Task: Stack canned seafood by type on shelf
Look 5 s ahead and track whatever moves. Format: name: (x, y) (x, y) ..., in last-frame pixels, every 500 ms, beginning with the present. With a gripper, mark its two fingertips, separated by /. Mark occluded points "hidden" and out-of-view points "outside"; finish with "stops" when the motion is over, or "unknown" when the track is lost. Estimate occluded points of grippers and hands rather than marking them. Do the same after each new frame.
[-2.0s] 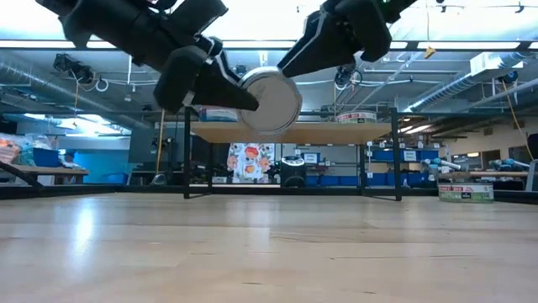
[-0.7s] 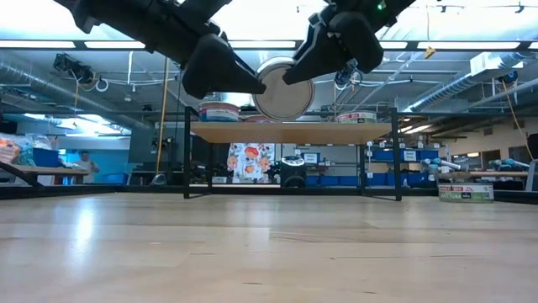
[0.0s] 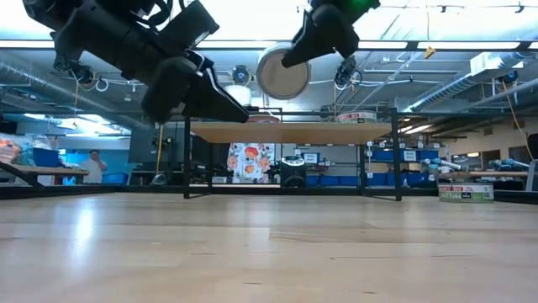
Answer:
silver tuna can: (283, 72) (297, 83) (301, 96) (303, 106) (304, 109) (308, 111) (310, 112) (308, 113) stops
robot's right gripper: (285, 65)/(285, 59) (296, 81)/(297, 73) (301, 97)/(301, 91) (302, 104)/(303, 98) (301, 104)/(304, 101) (305, 105)/(313, 105) (306, 106)/(315, 108) (305, 108)/(317, 109) (305, 106)/(313, 107) (307, 107)/(311, 104) (312, 109)/(314, 103)

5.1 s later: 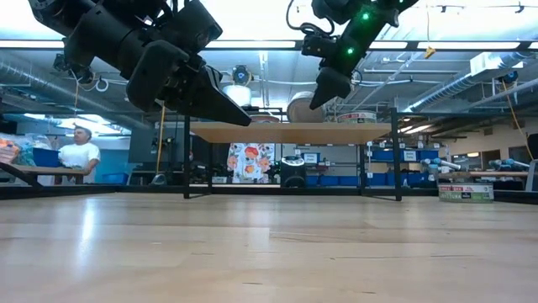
silver tuna can: (306, 110) (301, 106) (303, 98) (308, 112) (308, 114) (308, 119) stops
robot's right gripper: (311, 109)/(313, 103) (311, 110)/(311, 104) (314, 102)/(313, 93) (317, 119)/(316, 110) (317, 121)/(314, 108) (316, 119)/(313, 103) (319, 118)/(314, 102) (316, 90)/(315, 88) (301, 93)/(301, 93) (298, 114)/(298, 114) (303, 115)/(303, 115)

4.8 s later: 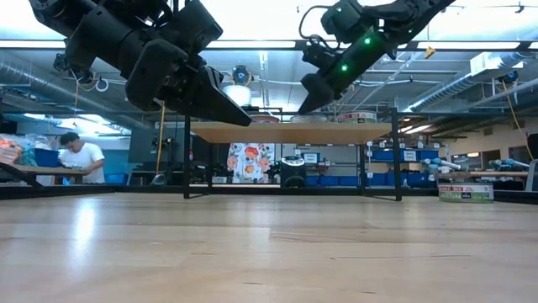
robot's right gripper: (300, 113)/(300, 113) (304, 114)/(304, 114) (313, 110)/(313, 110) (321, 102)/(321, 102) (319, 121)/(319, 120) (316, 121)/(316, 121) (313, 120)/(313, 120) (314, 119)/(314, 119) (312, 118)/(312, 118) (314, 119)/(314, 119) (318, 94)/(318, 94)

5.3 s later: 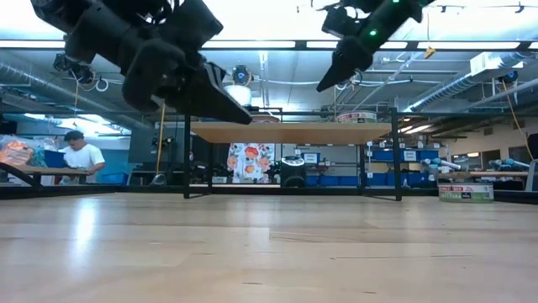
blue and red salmon can: hidden hidden hidden hidden hidden hidden hidden hidden hidden (7, 193) (57, 187)
robot's left gripper: (250, 121)/(250, 121) (182, 101)/(181, 101) (2, 68)/(1, 67) outside outside outside outside outside outside (15, 173)/(15, 173) (92, 150)/(92, 150)
robot's right gripper: (317, 90)/(317, 90) (339, 65)/(339, 65) (350, 59)/(350, 60) stops

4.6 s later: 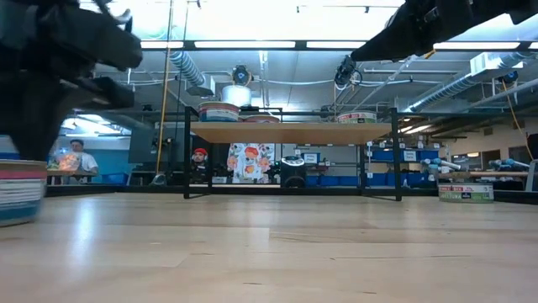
blue and red salmon can: (7, 193) (70, 186) (164, 178) (178, 187) (184, 190) stops
robot's left gripper: (30, 167)/(30, 167) (108, 149)/(108, 149) (178, 145)/(178, 145) (211, 135)/(211, 135) (201, 135)/(198, 133) (178, 135)/(162, 131) (163, 132)/(140, 129) (163, 133)/(141, 128) (163, 133)/(143, 128) (171, 152)/(146, 155) (164, 170)/(145, 175)

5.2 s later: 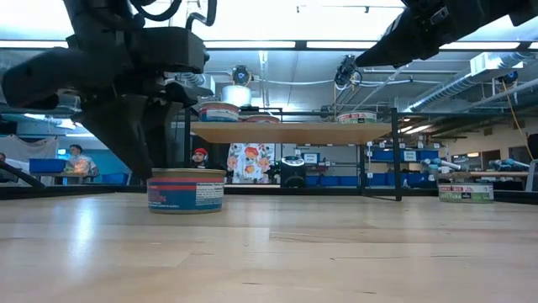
blue and red salmon can: (186, 190) (189, 190) (194, 180) (198, 168) (212, 145) (240, 106) (255, 128) (261, 178) stops
robot's left gripper: (161, 178)/(143, 183) (160, 186)/(152, 189) (163, 152)/(163, 152) (174, 144)/(174, 144) (195, 117)/(195, 117) (223, 86)/(223, 86) (254, 57)/(254, 57) (261, 63)/(261, 63) (274, 63)/(274, 63) (265, 107)/(265, 107) (238, 137)/(239, 137)
robot's right gripper: (356, 64)/(356, 64) (356, 64)/(356, 64) (356, 64)/(356, 64) (356, 64)/(356, 65) (356, 64)/(356, 65) (356, 64)/(356, 65) (356, 64)/(356, 65) (357, 65)/(356, 65) (360, 71)/(359, 71) (360, 70)/(359, 71) (349, 93)/(349, 94)

